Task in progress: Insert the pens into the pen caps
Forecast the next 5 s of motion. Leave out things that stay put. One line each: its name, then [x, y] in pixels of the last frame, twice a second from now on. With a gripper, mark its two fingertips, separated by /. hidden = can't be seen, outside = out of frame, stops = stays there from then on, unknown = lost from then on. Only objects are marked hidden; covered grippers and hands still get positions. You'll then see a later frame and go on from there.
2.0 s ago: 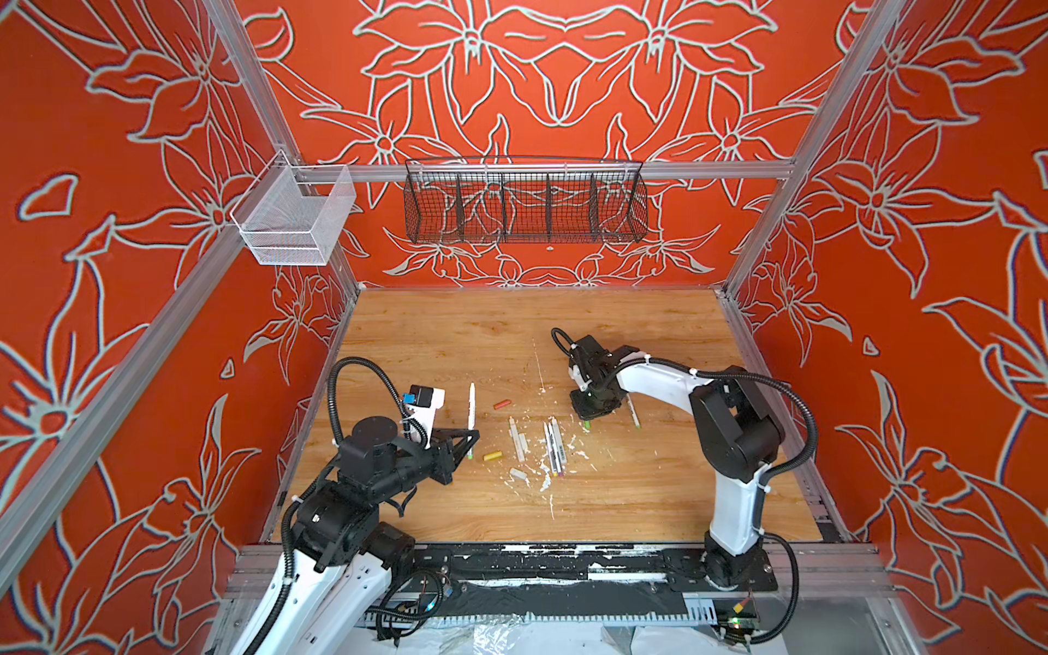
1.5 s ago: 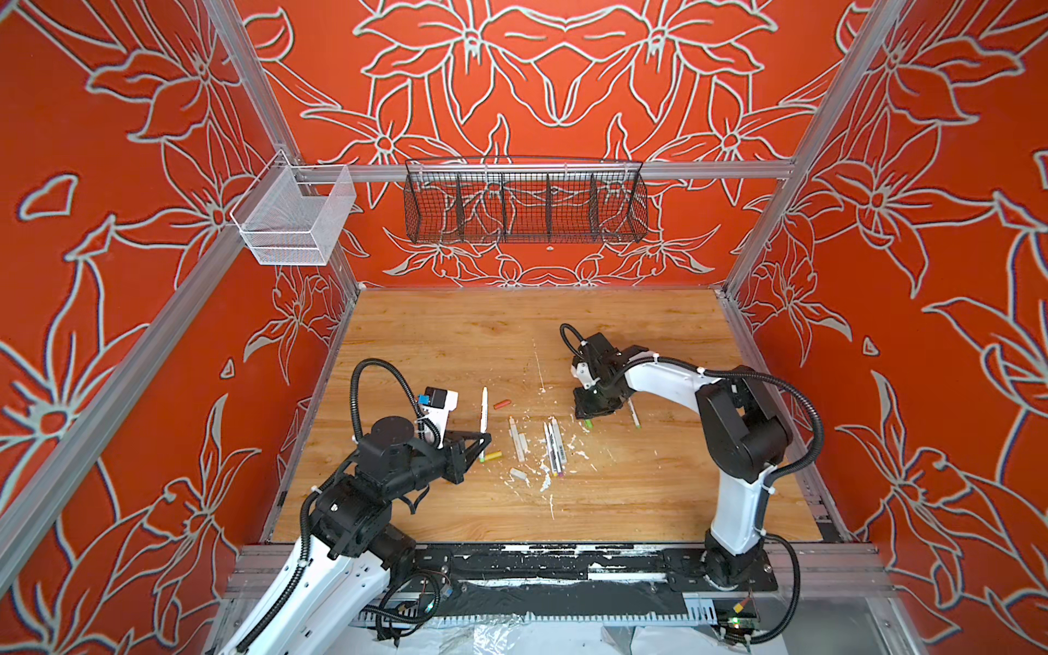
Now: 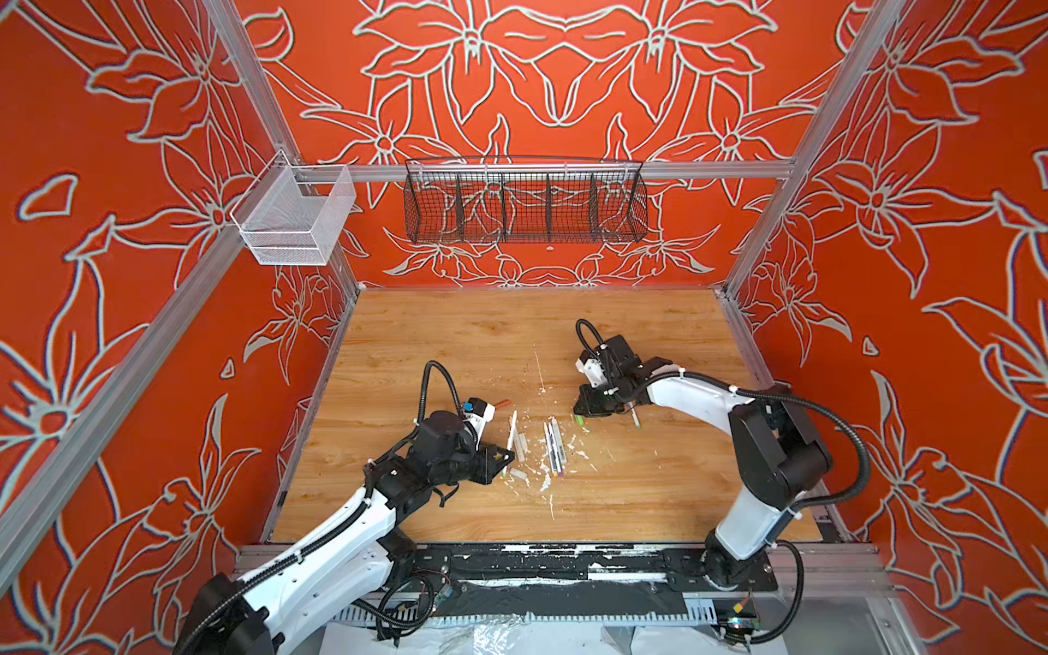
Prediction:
green pen cap: [578, 419] [541, 404] [522, 398] [515, 401] [510, 402] [507, 402] stops
robot's right gripper: [575, 412]/[579, 411] [529, 395]/[532, 395] [521, 386]/[525, 386] [513, 391]/[517, 391] [508, 393]/[512, 393] [506, 393]/[510, 393] [502, 389]/[505, 389] [500, 388]/[503, 388] [499, 390]/[502, 390] stops

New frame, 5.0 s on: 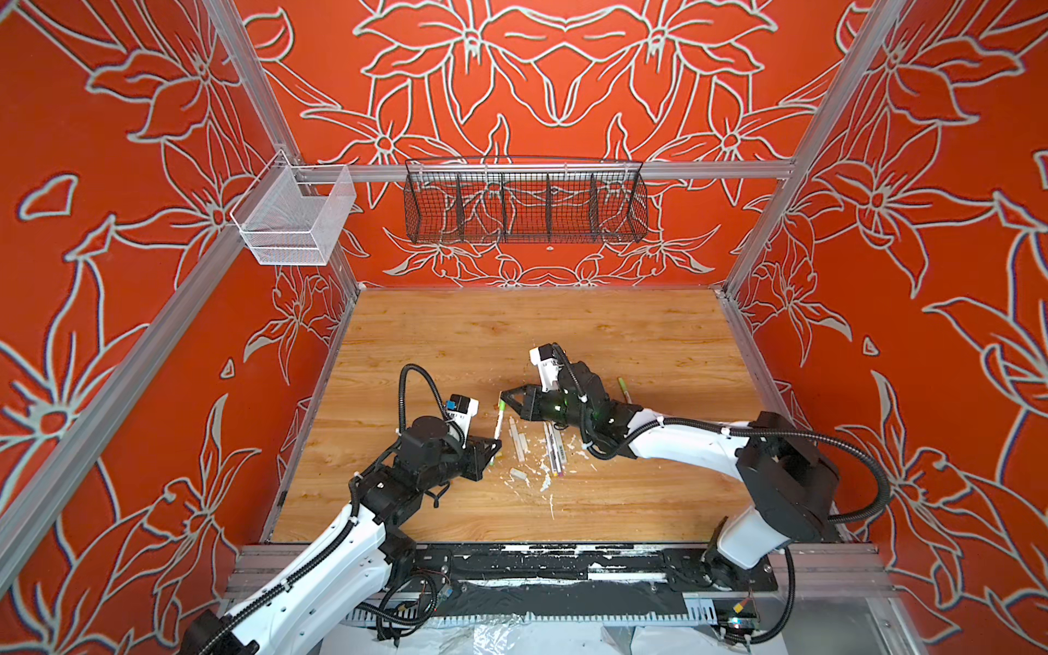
white pen with green tip: [498, 427] [498, 413] [501, 392] [505, 390] [509, 395] [509, 398] [511, 400] [514, 398] [578, 390] [616, 405] [616, 409]
green pen cap: [501, 404] [501, 393] [504, 370] [508, 368] [511, 376] [512, 379] [514, 381] [518, 378] [578, 365] [608, 383] [603, 388]
robot's left gripper: [495, 440]/[498, 441] [494, 425]/[496, 426] [496, 408]/[499, 409] [505, 409]/[507, 411] [507, 411]/[509, 412] [507, 413]/[509, 414] [510, 418]/[512, 419] [505, 405]/[513, 408] [469, 407]/[501, 416] [464, 421]/[497, 424] [465, 424]/[499, 424]
robot's right gripper: [501, 397]/[505, 397] [495, 406]/[498, 406] [504, 405]/[514, 403] [515, 367]/[525, 364] [508, 363]/[515, 362] [508, 370]/[510, 370] [509, 382]/[511, 382] [515, 365]/[517, 365] [572, 358]/[575, 358] [612, 377]/[616, 376] [614, 382]/[632, 378]

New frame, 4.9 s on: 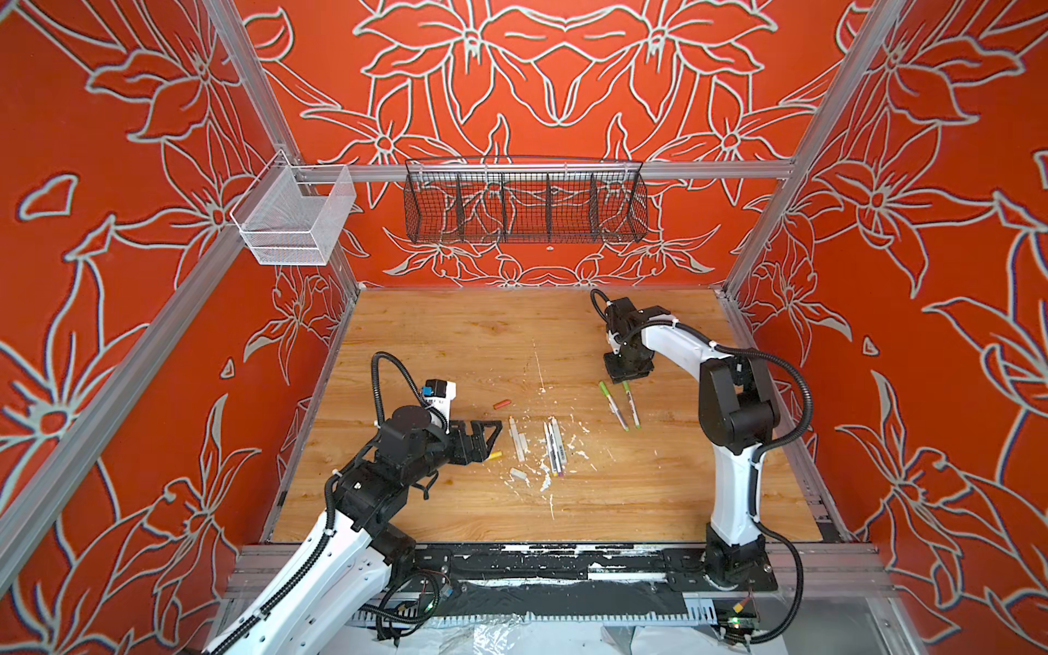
yellow pen cap: [493, 457] [493, 457] [493, 457] [493, 457] [493, 457] hidden [490, 457] [491, 444] [506, 431] [526, 454] [542, 473]
robot's left gripper: [466, 423]/[499, 424] [452, 431]/[487, 424] [444, 433]/[480, 424] [443, 433]/[479, 423] [416, 447]/[453, 428] [386, 452]/[423, 428] [382, 454]/[419, 430] [393, 447]/[429, 427] [442, 431]/[475, 424] [460, 425]/[490, 420] [445, 426]/[478, 420]
robot's right gripper: [615, 381]/[630, 378] [564, 407]/[585, 396] [533, 447]/[548, 439] [537, 451]/[550, 443] [501, 460]/[514, 446] [489, 461]/[500, 443] [495, 466]/[500, 454] [496, 461]/[499, 456] [501, 424]/[504, 422] [502, 428]/[506, 425] [530, 465]/[540, 458]

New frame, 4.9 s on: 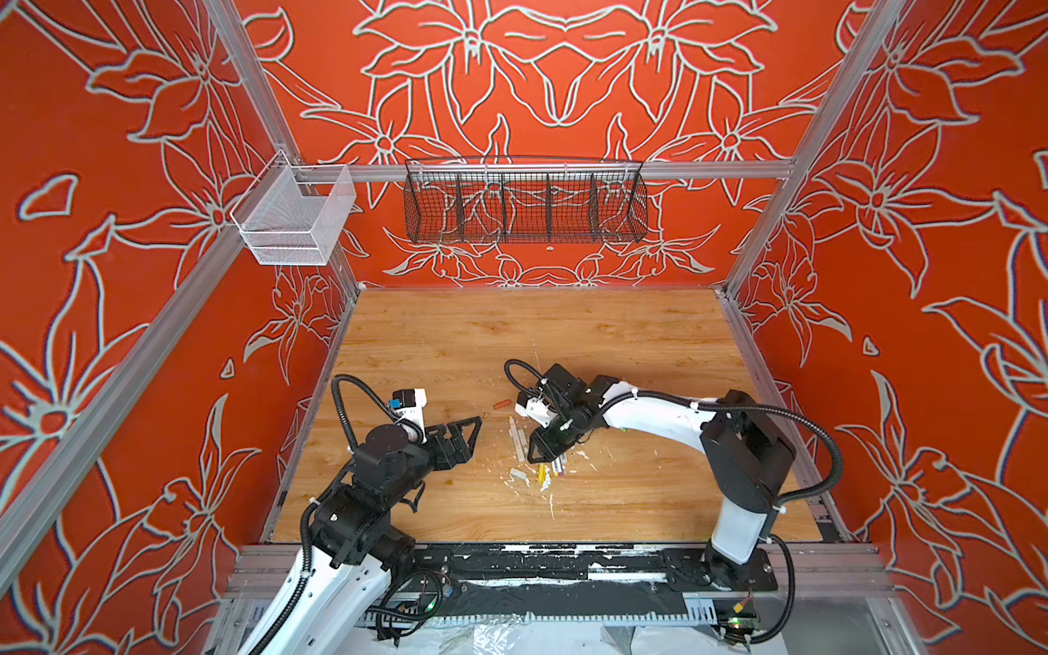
yellow pen cap: [542, 473] hidden hidden hidden [529, 501] hidden hidden [530, 490] [513, 439] [493, 419] [491, 421]
robot's left gripper: [446, 426]/[478, 420] [443, 428]/[477, 423] [440, 429]/[474, 424] [440, 430]/[474, 424] [435, 429]/[470, 423] [422, 428]/[458, 420] [412, 421]/[450, 414] [419, 427]/[456, 421] [453, 427]/[484, 427] [487, 430]/[504, 433] [484, 423]/[499, 427]
robot's right gripper: [529, 461]/[539, 454] [532, 471]/[543, 463] [528, 473]/[540, 464] [537, 501]/[546, 491] [535, 506]/[544, 492] [532, 513]/[538, 501] [534, 512]/[537, 506] [537, 495]/[539, 492] [516, 450]/[518, 447] [497, 430]/[499, 428] [497, 434]/[498, 432]

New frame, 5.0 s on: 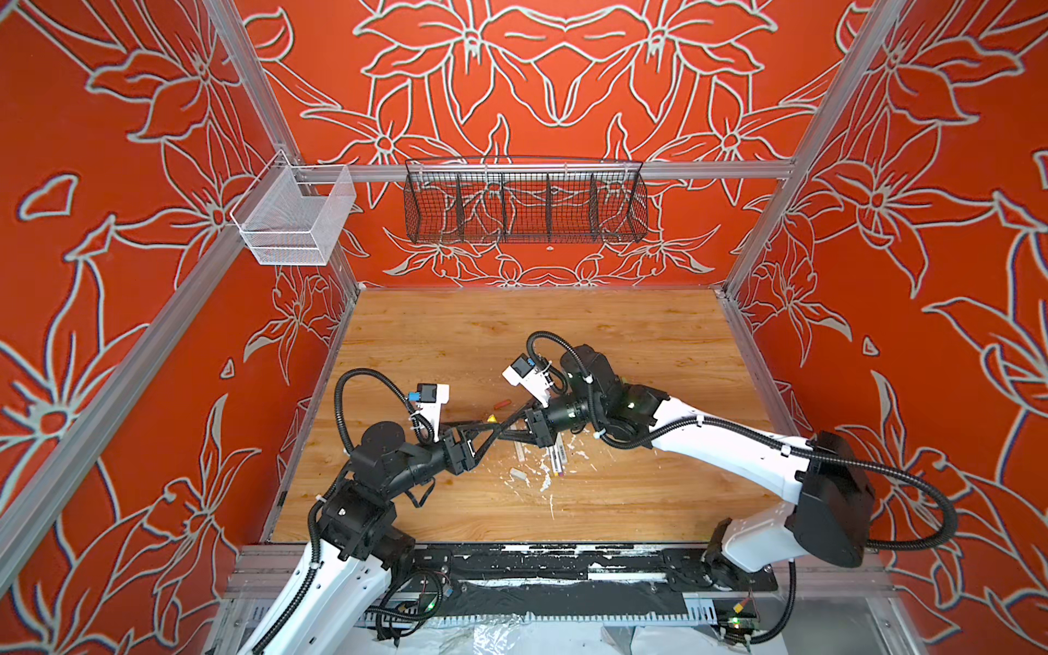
yellow pen cap: [491, 421] [489, 425] [484, 433] [462, 438] [452, 442] [450, 442] [450, 442] [450, 442] [450, 442] [450, 442] [459, 441]
white pen with yellow tip: [550, 447] [550, 447] [550, 447] [550, 447] [550, 447] [550, 447] [550, 447] [550, 447] [550, 447] [547, 446] [529, 437]
robot's left gripper: [483, 423]/[499, 427] [492, 418]/[498, 419] [487, 417]/[489, 417] [454, 421]/[457, 421] stops
robot's right gripper: [497, 434]/[499, 431] [494, 441]/[495, 438] [496, 444]/[507, 429] [531, 447]/[549, 437] [542, 454]/[557, 445] [541, 452]/[554, 445] [538, 451]/[551, 443] [540, 454]/[552, 446] [541, 455]/[550, 449] [543, 452]/[546, 450] [529, 445]/[532, 443]

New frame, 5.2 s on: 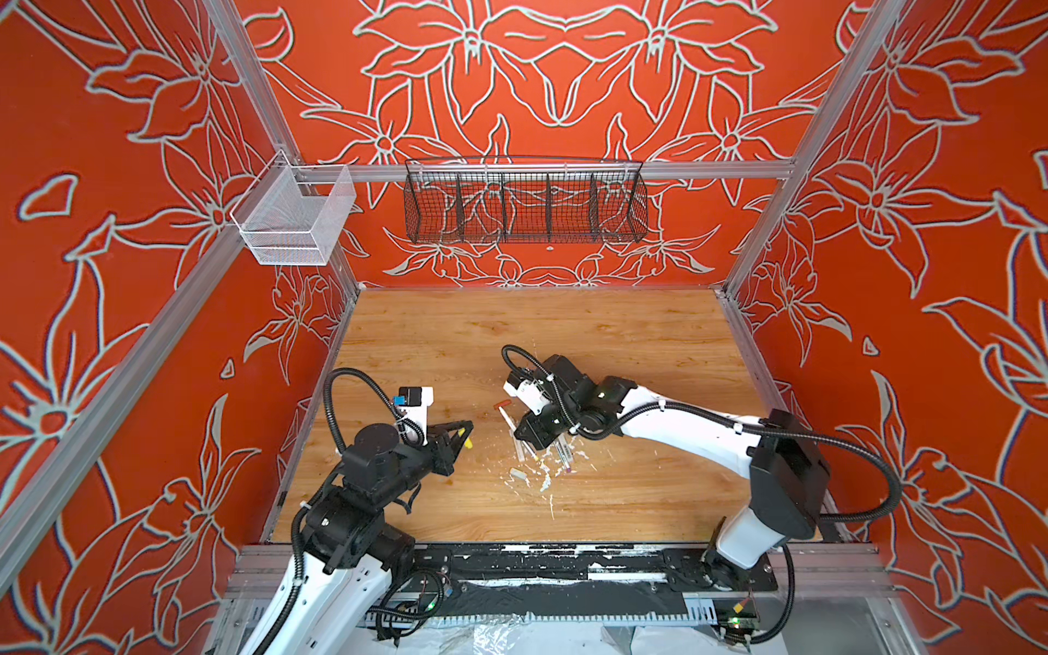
yellow pen cap: [467, 440] [473, 430] [476, 420] [478, 409] [477, 410] stops
white pen with yellow tip: [514, 429] [505, 431] [500, 432] [495, 432] stops
robot's left gripper: [467, 423]/[470, 424] [471, 396]/[473, 396] [481, 392]/[482, 392] [478, 393]/[479, 393] [478, 393]/[479, 393] [477, 393]/[478, 393] [474, 395]/[476, 395] stops
robot's right gripper: [516, 436]/[519, 434] [516, 456]/[518, 454] [502, 444]/[503, 442] stops

